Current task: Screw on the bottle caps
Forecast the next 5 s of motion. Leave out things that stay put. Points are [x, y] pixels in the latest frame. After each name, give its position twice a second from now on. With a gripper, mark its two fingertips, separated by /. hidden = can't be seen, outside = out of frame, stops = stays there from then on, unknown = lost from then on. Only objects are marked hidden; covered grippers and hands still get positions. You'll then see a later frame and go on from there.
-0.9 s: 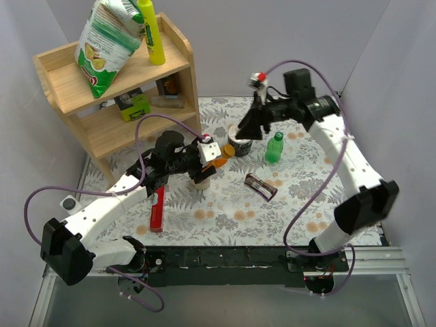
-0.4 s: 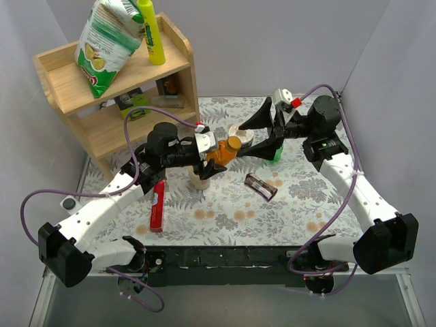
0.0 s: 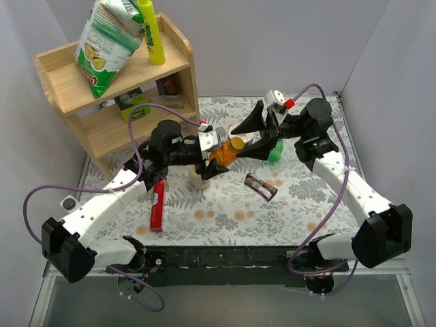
orange juice bottle: [225, 153] [224, 146] [221, 143] [220, 148] [221, 150] [221, 150] [222, 149] [221, 138] [245, 150] [271, 164] [287, 174]
robot's left gripper: [225, 151]/[229, 168] [224, 146]/[229, 163] [221, 139]/[230, 155] [220, 149]/[225, 166] [222, 149]/[226, 166] [222, 149]/[226, 166] [222, 148]/[227, 165] [221, 138]/[230, 153] [213, 136]/[228, 159] [211, 139]/[226, 163] [213, 139]/[227, 163]
robot's right gripper: [236, 152]/[231, 132] [229, 145]/[227, 134] [223, 137]/[226, 120] [228, 147]/[225, 125] [224, 150]/[220, 131] [220, 148]/[218, 135] [217, 143]/[216, 133] [213, 129]/[215, 119] [245, 120]/[249, 112] [268, 154]/[272, 146] [282, 169]/[287, 162]

